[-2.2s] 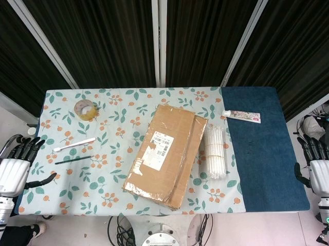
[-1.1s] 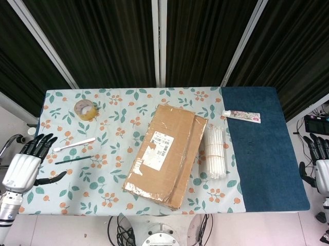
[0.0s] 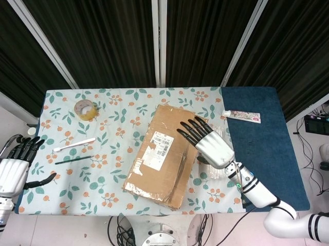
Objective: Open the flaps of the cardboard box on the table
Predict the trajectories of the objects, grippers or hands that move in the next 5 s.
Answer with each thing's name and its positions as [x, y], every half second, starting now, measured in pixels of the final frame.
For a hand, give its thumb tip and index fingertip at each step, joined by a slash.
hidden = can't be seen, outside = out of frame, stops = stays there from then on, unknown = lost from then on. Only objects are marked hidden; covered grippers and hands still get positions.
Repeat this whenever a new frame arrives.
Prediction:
brown cardboard box: [165, 156] [165, 156] [164, 155] [159, 153] [156, 153] [164, 156] [164, 156] [165, 156] [165, 156] [167, 157] [168, 157]
left robot hand: [56, 173]/[44, 140] [52, 173]/[40, 139] [48, 174]/[34, 140] [44, 175]/[29, 141] [41, 175]/[26, 141] [44, 175]/[29, 142] [44, 175]/[29, 143] [42, 175]/[27, 143] [41, 176]/[26, 143] stops
right robot hand: [197, 157]/[177, 130] [185, 156]/[166, 131] [170, 147]/[150, 121] [144, 132]/[122, 105] [128, 129]/[108, 108] [143, 144]/[128, 128] [147, 156]/[139, 136] [143, 160]/[135, 142] stops

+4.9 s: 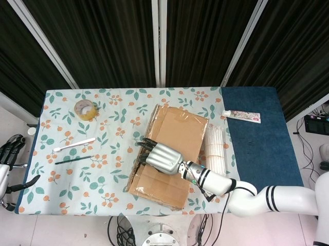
brown cardboard box: [167, 157] [169, 157] [169, 156] [175, 158] [190, 162] [179, 160] [179, 160] [179, 160] [180, 159] [181, 154] [181, 151]
left robot hand: [40, 175]/[25, 142] [40, 175]/[25, 142] [42, 175]/[28, 142] [48, 175]/[35, 141] [56, 174]/[44, 141] [78, 171]/[70, 133] [138, 167]/[148, 132] [165, 155]/[179, 125] [173, 148]/[192, 120] [178, 129]/[195, 101] [177, 101]/[187, 70]
right robot hand: [144, 160]/[137, 143] [146, 160]/[137, 141] [158, 161]/[146, 138] [194, 169]/[178, 140] [242, 180]/[225, 142] [268, 146]/[258, 120] [282, 136]/[281, 108] [285, 136]/[283, 107] [286, 136]/[285, 108] [288, 137]/[287, 109] [290, 138]/[289, 110]

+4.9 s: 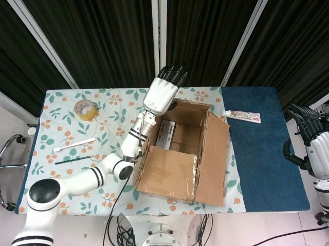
left robot hand: [177, 103]/[188, 73] [175, 88]/[185, 54] [176, 89]/[185, 55] [147, 108]/[155, 72] [72, 151]/[76, 117] [53, 162]/[50, 128] [53, 166]/[50, 131] [51, 167]/[49, 133] [54, 167]/[52, 133] [61, 167]/[60, 133] [64, 168]/[65, 133]
right robot hand: [289, 138]/[288, 110] [291, 135]/[291, 107] [286, 135]/[285, 107] [266, 142]/[257, 116] [230, 150]/[211, 131] [200, 147]/[182, 133] [188, 152]/[171, 140] [181, 158]/[165, 146] [184, 153]/[165, 140] [188, 158]/[165, 143] [196, 179]/[166, 164]

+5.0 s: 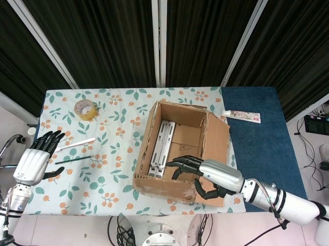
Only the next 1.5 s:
brown cardboard box: [181, 154] [179, 159] stops
left robot hand: [64, 168]/[65, 133] [66, 169]/[68, 135] [63, 172]/[63, 138] [56, 178]/[54, 144]
right robot hand: [196, 179]/[166, 164] [196, 196]/[163, 184] [217, 177]/[195, 157] [267, 165]/[260, 141]

